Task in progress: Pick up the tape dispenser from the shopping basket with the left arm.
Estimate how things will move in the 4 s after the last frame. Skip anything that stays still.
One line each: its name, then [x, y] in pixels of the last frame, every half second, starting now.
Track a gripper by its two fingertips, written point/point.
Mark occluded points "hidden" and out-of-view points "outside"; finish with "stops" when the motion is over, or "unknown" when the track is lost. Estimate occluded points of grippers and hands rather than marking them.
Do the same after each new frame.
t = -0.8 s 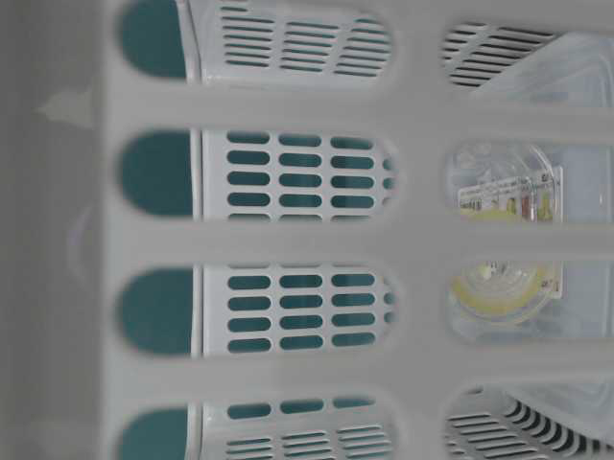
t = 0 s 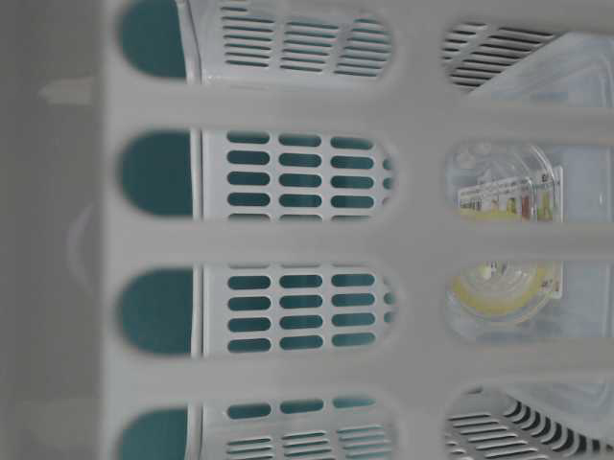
clear tape dispenser with yellow tape: [499, 233] [499, 233] [494, 235] [486, 238] [223, 233] [101, 228] [109, 231] [117, 234] [123, 237]
black robot gripper: outside [340, 259]/[336, 265] [383, 262]/[377, 268] [456, 267]/[445, 273] [216, 256]/[202, 265] [91, 259]/[79, 267] [99, 262]/[86, 269] [106, 264]/[93, 271] [111, 265]/[99, 273]

